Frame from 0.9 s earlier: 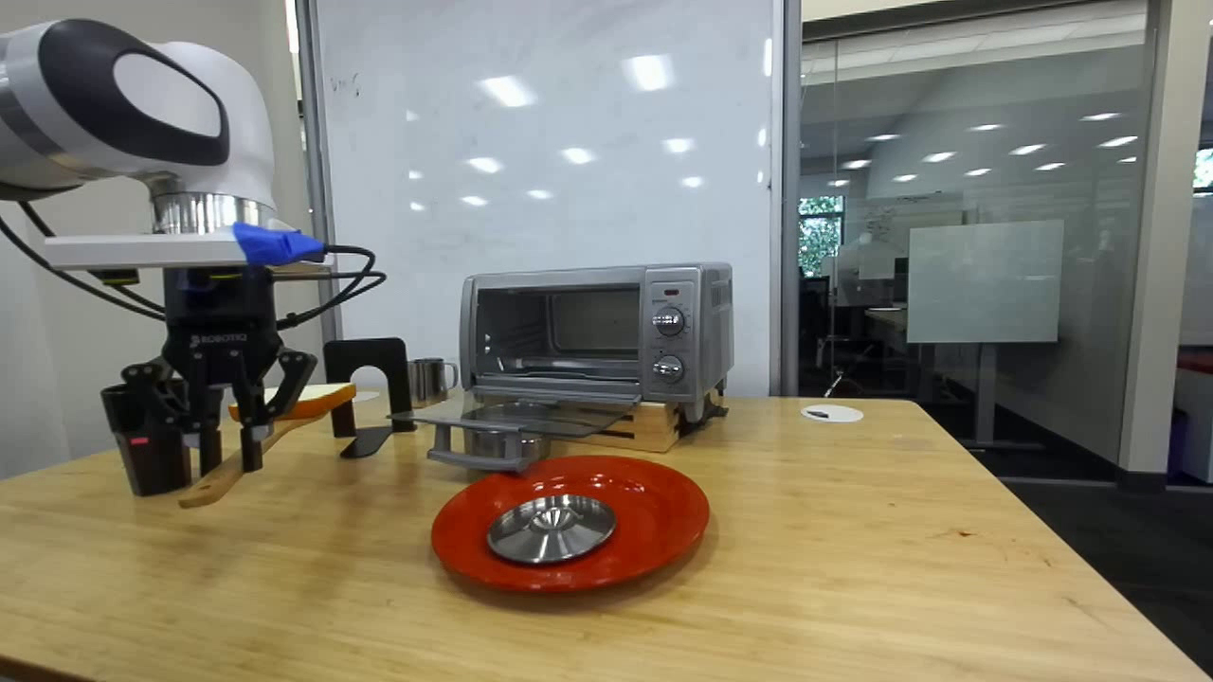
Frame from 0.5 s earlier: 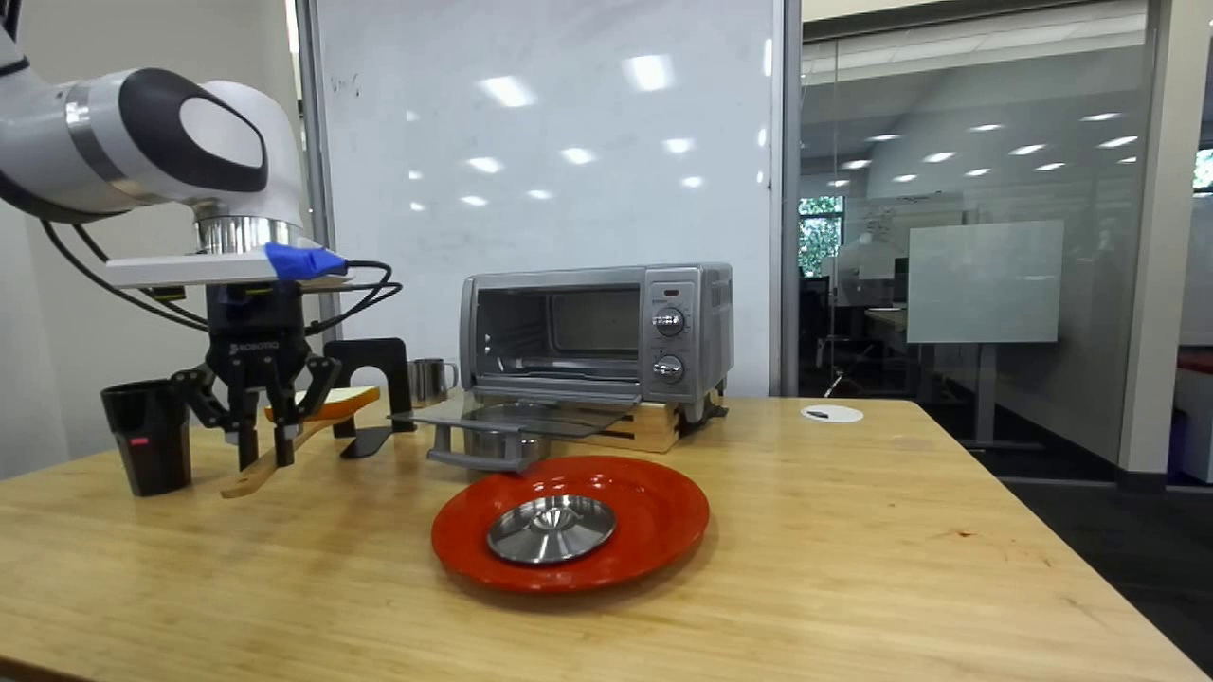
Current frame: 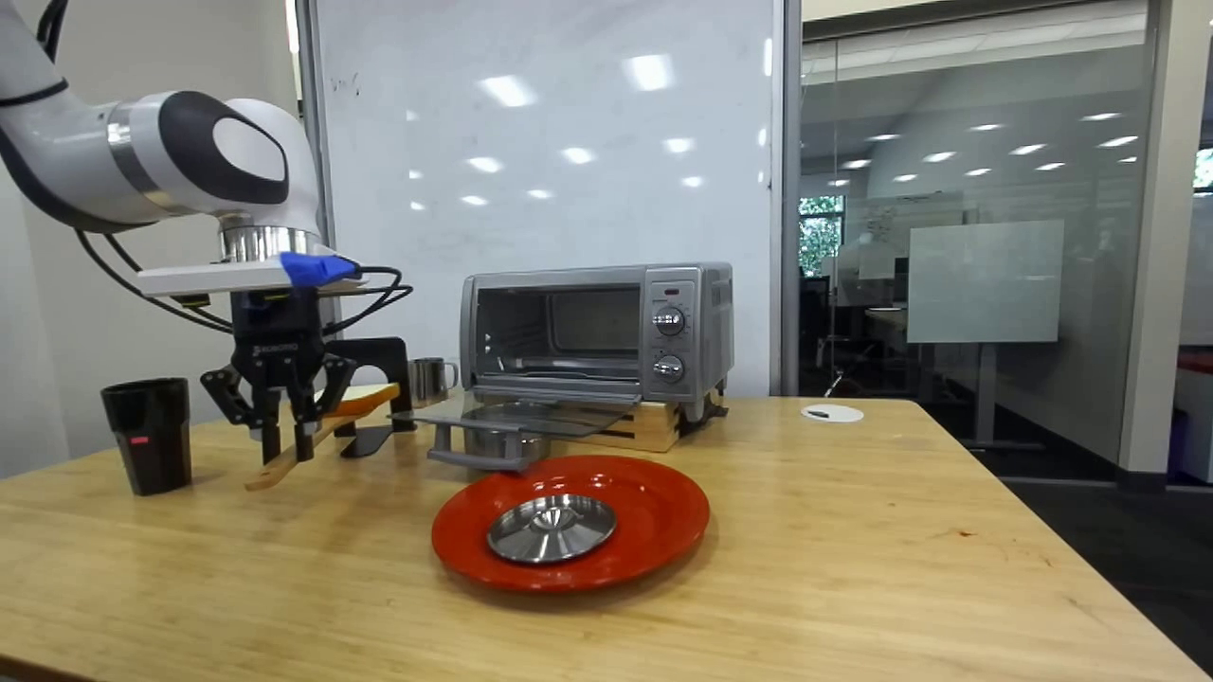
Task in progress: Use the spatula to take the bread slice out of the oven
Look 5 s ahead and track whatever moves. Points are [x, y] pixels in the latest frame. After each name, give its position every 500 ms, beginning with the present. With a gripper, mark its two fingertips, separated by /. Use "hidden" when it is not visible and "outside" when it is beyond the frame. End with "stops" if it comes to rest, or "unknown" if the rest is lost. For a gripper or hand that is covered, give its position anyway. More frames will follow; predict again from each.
wooden spatula: [309, 441] [311, 440] [310, 431] [303, 420] [297, 403] [291, 385] [293, 374] [303, 375] [310, 378] [312, 374] [320, 389]
gripper: [302, 462]/[275, 465] [303, 461]/[277, 464] [299, 446]/[273, 449] [278, 434]/[252, 436] [264, 396]/[237, 397] [255, 373]/[228, 374] [269, 365]/[244, 366] [273, 356]/[248, 356] [283, 358]/[258, 358] [285, 350]/[260, 350] [294, 363]/[270, 364]

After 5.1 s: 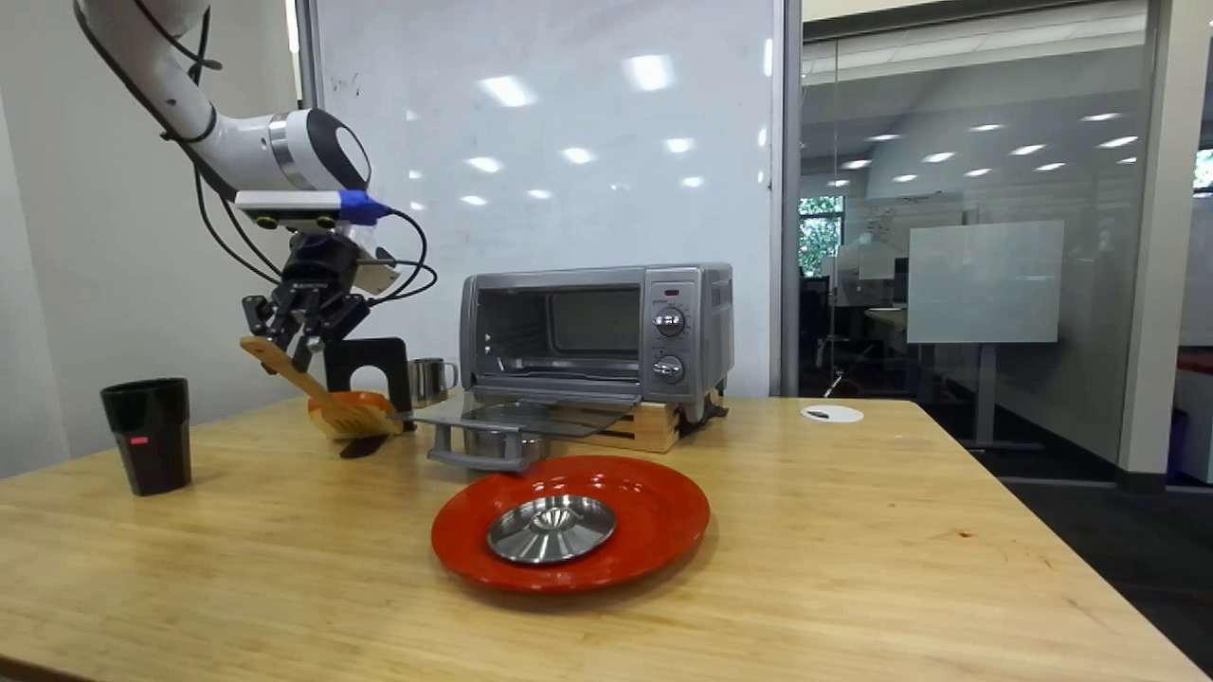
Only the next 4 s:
wooden spatula: [322, 394] [305, 387] [288, 380] [271, 384] [256, 410] [240, 436] [243, 468] [255, 501] [268, 535]
bread slice: [354, 411] [355, 418] [356, 424] [356, 430] [355, 437] stops
gripper: [295, 370]/[270, 370] [295, 382]/[270, 383] [286, 370]/[260, 371] [244, 345]/[213, 347] [213, 370]/[177, 374] [237, 433]/[198, 438] [298, 457]/[262, 464] [308, 494]/[275, 502] [309, 518]/[233, 538]

